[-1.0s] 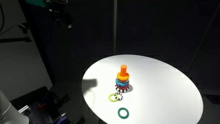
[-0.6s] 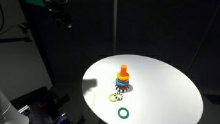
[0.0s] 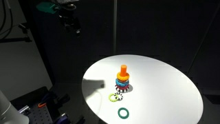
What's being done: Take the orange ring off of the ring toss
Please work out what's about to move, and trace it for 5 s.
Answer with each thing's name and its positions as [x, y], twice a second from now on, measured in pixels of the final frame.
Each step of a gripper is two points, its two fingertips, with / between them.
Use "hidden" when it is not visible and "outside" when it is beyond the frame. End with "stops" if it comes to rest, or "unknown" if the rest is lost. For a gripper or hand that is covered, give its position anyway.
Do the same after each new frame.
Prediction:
black robot gripper: [79, 36]/[68, 31] [91, 44]/[83, 39] [103, 53]/[96, 48] [111, 62]/[104, 57] [112, 66]/[107, 60] [113, 67]/[108, 61] [116, 71]/[111, 65] [118, 74]/[115, 68] [119, 77]/[117, 71] [121, 79]/[119, 73] [122, 80]/[120, 74]

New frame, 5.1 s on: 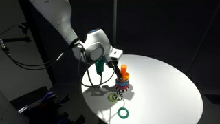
orange ring: [123, 76] [124, 76] [125, 76] [126, 74] [128, 70] [129, 62] [128, 56] [129, 56] [132, 73] [147, 75] [156, 79]
ring stacker with orange peg: [123, 81] [123, 81] [124, 80] [125, 80] [126, 80] [127, 74] [125, 69] [126, 72] [127, 78] [127, 80] [127, 80]
black robot gripper: [122, 80]/[120, 74] [122, 80]/[120, 74] [123, 80]/[122, 75] [124, 77]/[123, 73] [126, 73]/[125, 70] [126, 65]/[125, 62] [125, 60]/[124, 56] [126, 60]/[125, 57] [126, 60]/[125, 57] [122, 60]/[121, 57] [116, 62]/[115, 58]

